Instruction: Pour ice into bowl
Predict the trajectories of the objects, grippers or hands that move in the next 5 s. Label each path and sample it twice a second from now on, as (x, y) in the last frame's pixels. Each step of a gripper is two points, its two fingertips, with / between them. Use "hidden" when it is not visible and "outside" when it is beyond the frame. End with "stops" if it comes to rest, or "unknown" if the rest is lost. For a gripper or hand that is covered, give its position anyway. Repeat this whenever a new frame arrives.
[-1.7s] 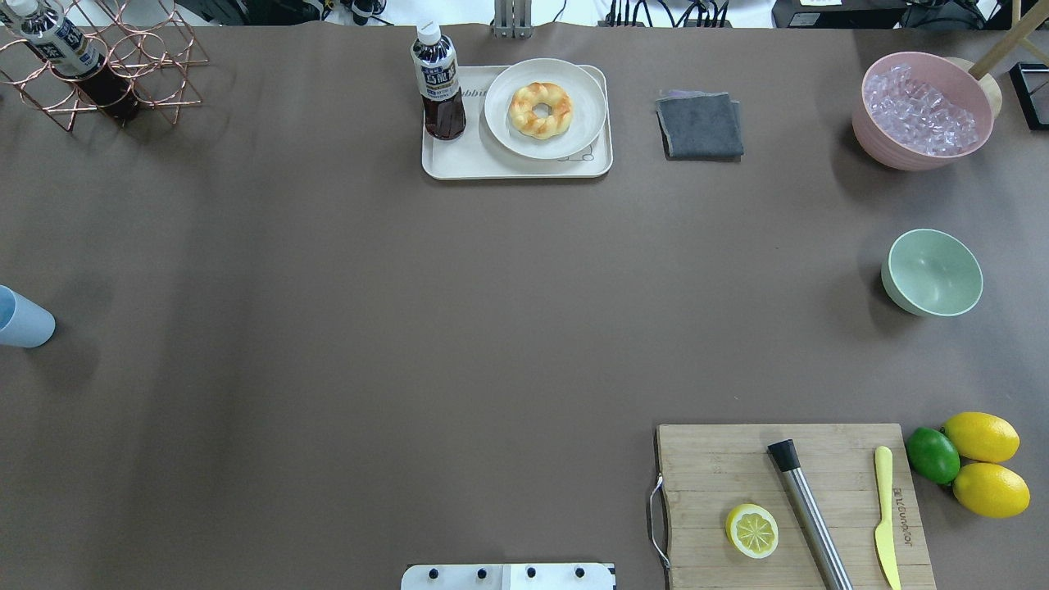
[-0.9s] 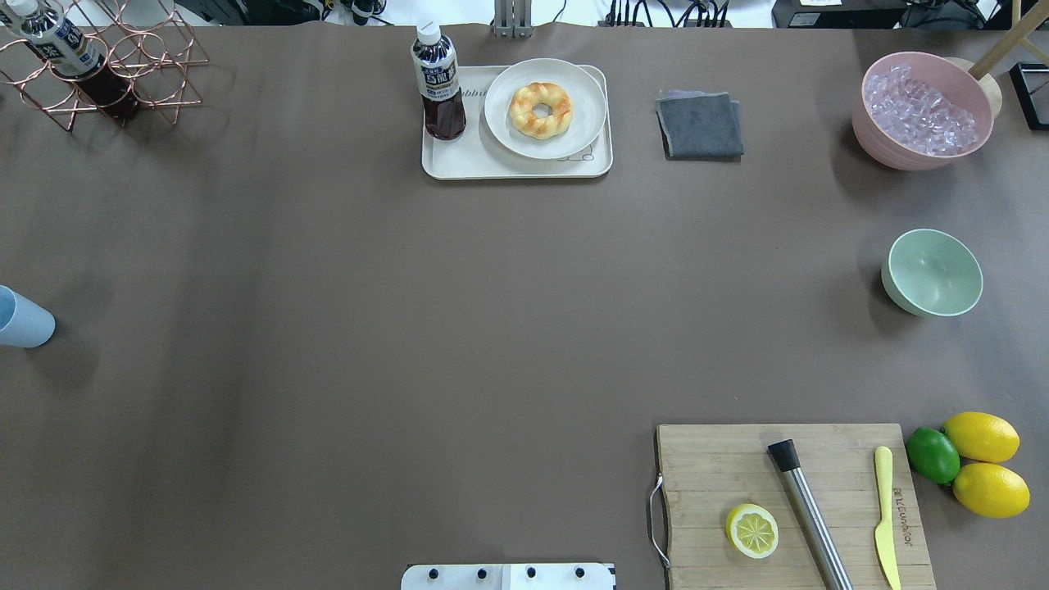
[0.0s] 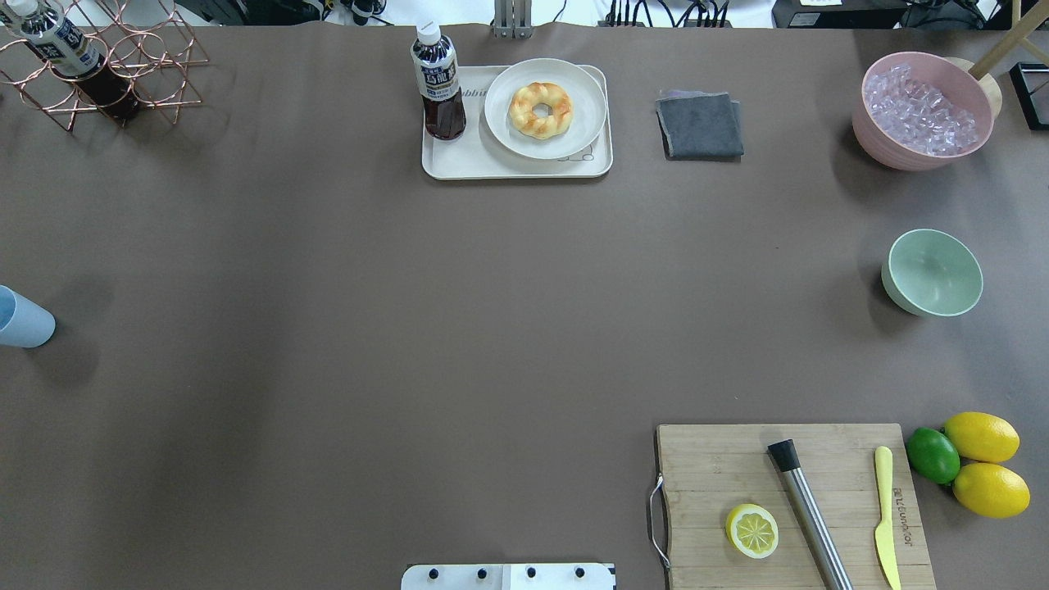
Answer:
green bowl: (931, 274) (931, 274) (931, 274) (931, 274) (931, 274) (931, 274) (931, 274) (931, 274) (918, 266) (906, 258) (851, 231)
robot's left gripper: outside outside outside outside outside outside outside/(9, 223) outside/(9, 247) outside/(19, 284) (8, 355)/(42, 302) (1, 365)/(31, 312)
robot's right gripper: (1047, 196)/outside (997, 221)/outside (960, 231)/(1018, 226) (935, 234)/(990, 228) (934, 236)/(986, 229) (943, 245)/(993, 239) (949, 255)/(989, 249) (942, 261)/(964, 258) (949, 260)/(952, 260) (935, 249)/(937, 248) (886, 217)/(889, 217)

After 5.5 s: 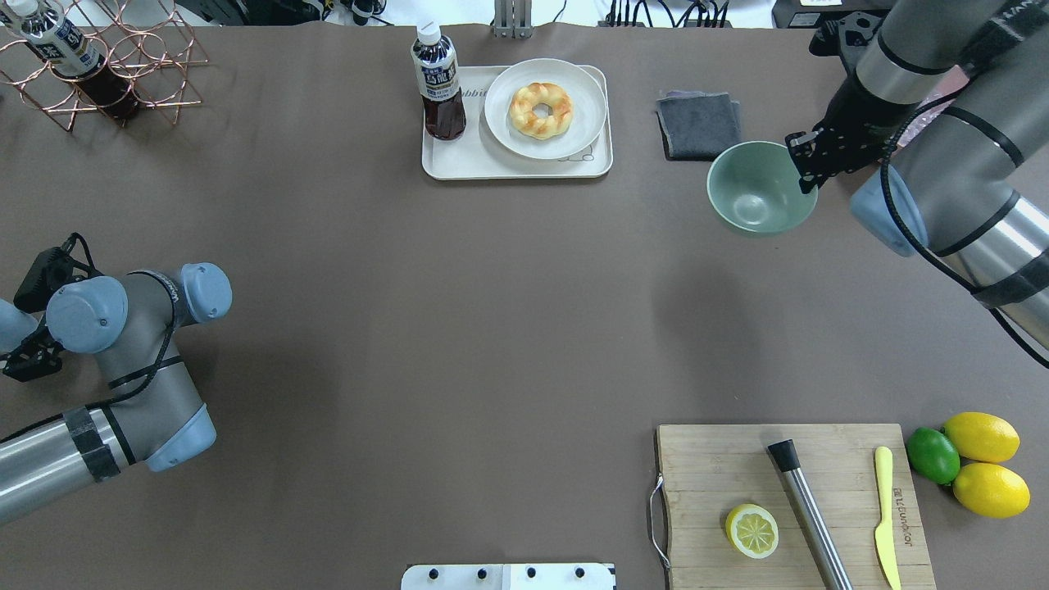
green bowl: (762, 188) (689, 184) (610, 186) (510, 230) (448, 264) (449, 274) (456, 283) (462, 290) stops
light blue cup: (10, 325) (7, 324) (5, 322) (3, 315) (3, 309) (3, 302) hidden hidden (129, 197) (204, 205) hidden
robot's left gripper: outside/(17, 310) outside/(3, 306) outside outside outside outside/(16, 237) (38, 242)/(68, 200) (70, 219)/(103, 177) (100, 212)/(135, 169) (201, 226)/(236, 183) (320, 297)/(354, 253)
robot's right gripper: (799, 188)/(802, 188) (704, 182)/(707, 182) (620, 205)/(623, 205) (532, 242)/(535, 242) (498, 277)/(501, 277) (502, 300)/(505, 300) (503, 305)/(506, 305) (507, 281)/(515, 281) (530, 213)/(569, 214) (649, 160)/(692, 155) (768, 156)/(835, 148)

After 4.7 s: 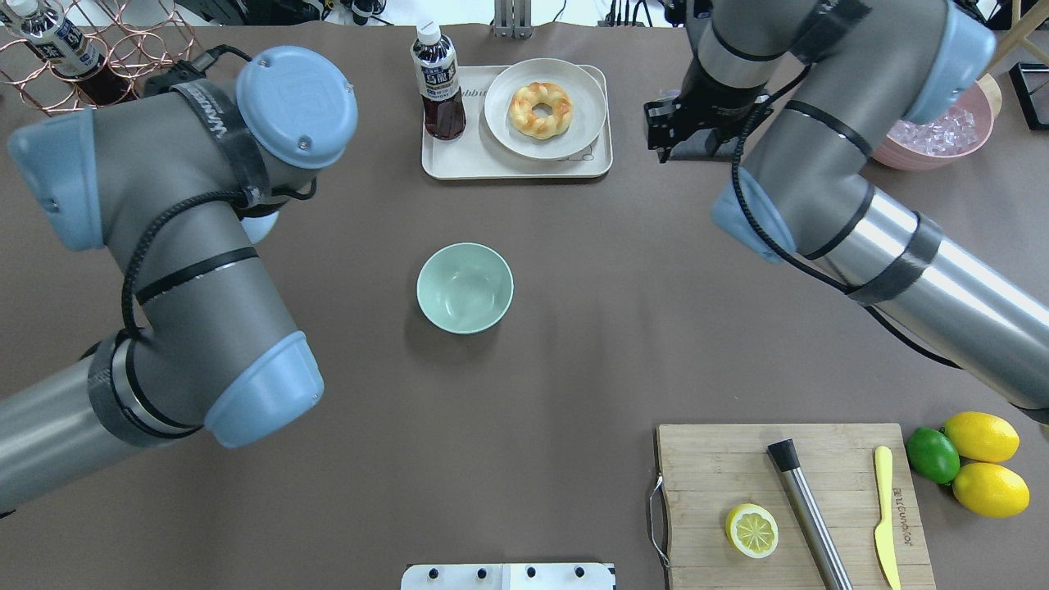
light blue cup: (246, 210) hidden hidden hidden hidden hidden hidden hidden (521, 272) (511, 278) (494, 260)
robot's left gripper: (249, 249)/(284, 205) (361, 325)/(394, 280) (438, 347)/(467, 303) (477, 341)/(501, 297) (506, 316)/(526, 270) (510, 297)/(522, 250) (514, 293)/(519, 246) (518, 297)/(519, 250) (526, 293)/(519, 247) (519, 295)/(506, 251) (507, 276)/(488, 234)
robot's right gripper: (700, 159)/(744, 153) (813, 152)/(882, 146) (926, 155)/(990, 148) (1010, 153)/outside outside outside outside outside outside outside outside

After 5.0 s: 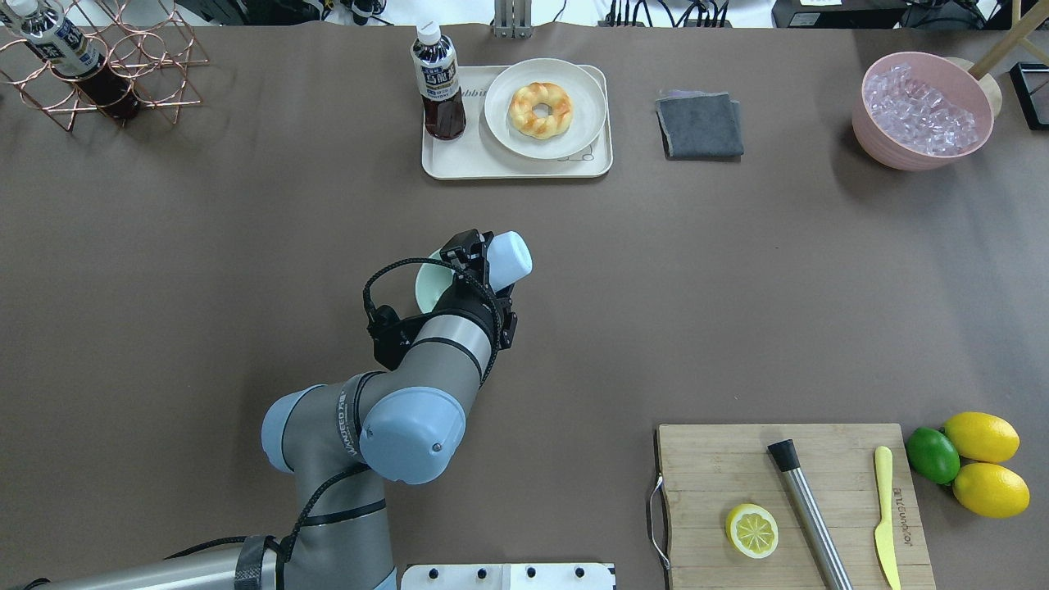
light blue cup: (498, 262) (444, 237) (390, 212) (352, 195) hidden hidden hidden hidden hidden hidden hidden
robot's left gripper: (507, 278)/(488, 235) (494, 246)/(475, 202) (385, 230)/(382, 177) (200, 230)/(213, 177) (24, 240)/(49, 190) outside outside outside outside outside outside
robot's right gripper: outside outside outside (1006, 165)/outside (916, 172)/(982, 189) (805, 186)/(870, 201) (675, 206)/(741, 219) (570, 225)/(636, 235) (482, 260)/(547, 267) (469, 290)/(531, 293) (479, 294)/(536, 296)

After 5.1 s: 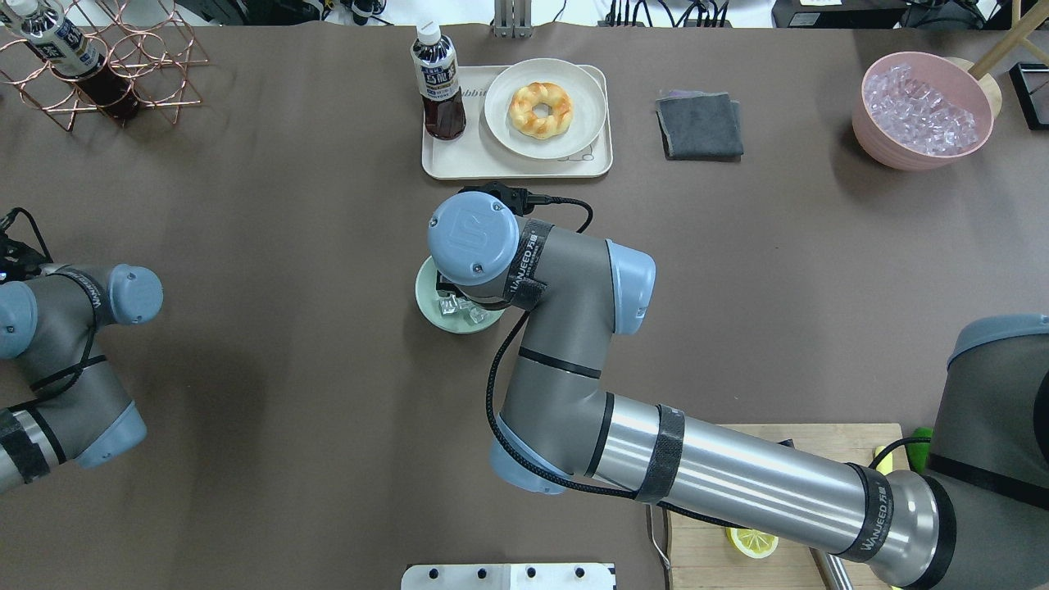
green bowl: (464, 288) (464, 288) (467, 292) (466, 290) (518, 249) (642, 234) (797, 229) (918, 236) (995, 241) (1022, 242) (1040, 246)
clear ice cubes: (467, 302) (467, 302) (472, 306) (473, 305) (522, 265) (640, 250) (786, 245) (903, 251) (980, 254) (1011, 254) (1030, 257)
robot's left gripper: outside outside/(14, 212) outside/(20, 134) outside outside outside outside outside outside outside outside
robot's right gripper: (482, 294)/(538, 297) (492, 296)/(541, 299) (511, 298)/(517, 298) (510, 290)/(514, 290) (566, 244)/(569, 244) (700, 219)/(703, 219) (852, 220)/(855, 220) (956, 228)/(959, 227) (1026, 230)/(1029, 230) outside outside

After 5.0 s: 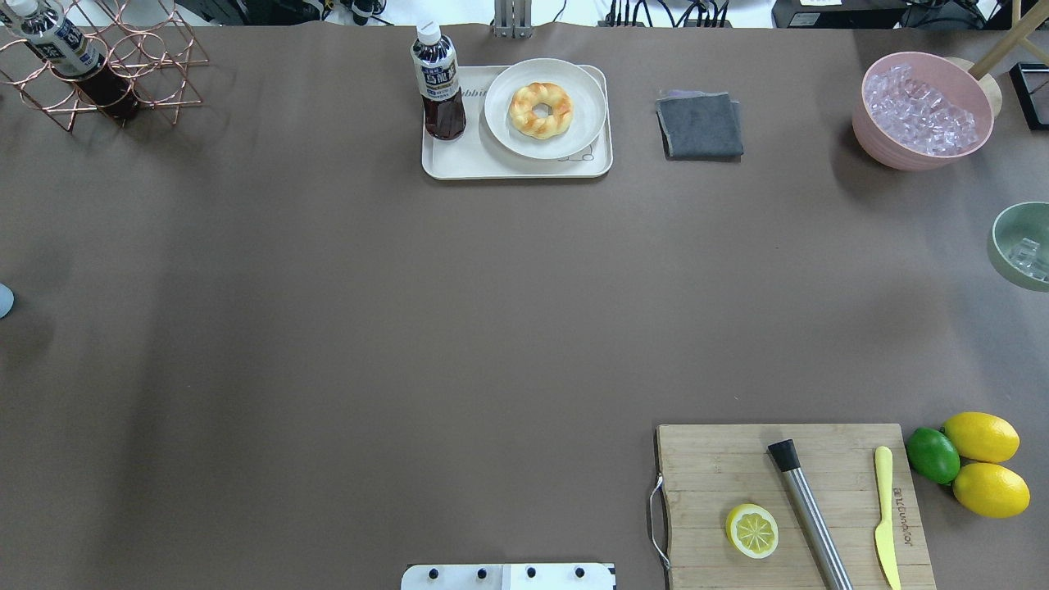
green bowl: (1039, 246) (1046, 249) (1046, 258) (1044, 269) stops
robot's right gripper: outside outside outside outside outside outside outside outside (1040, 140)/outside outside outside

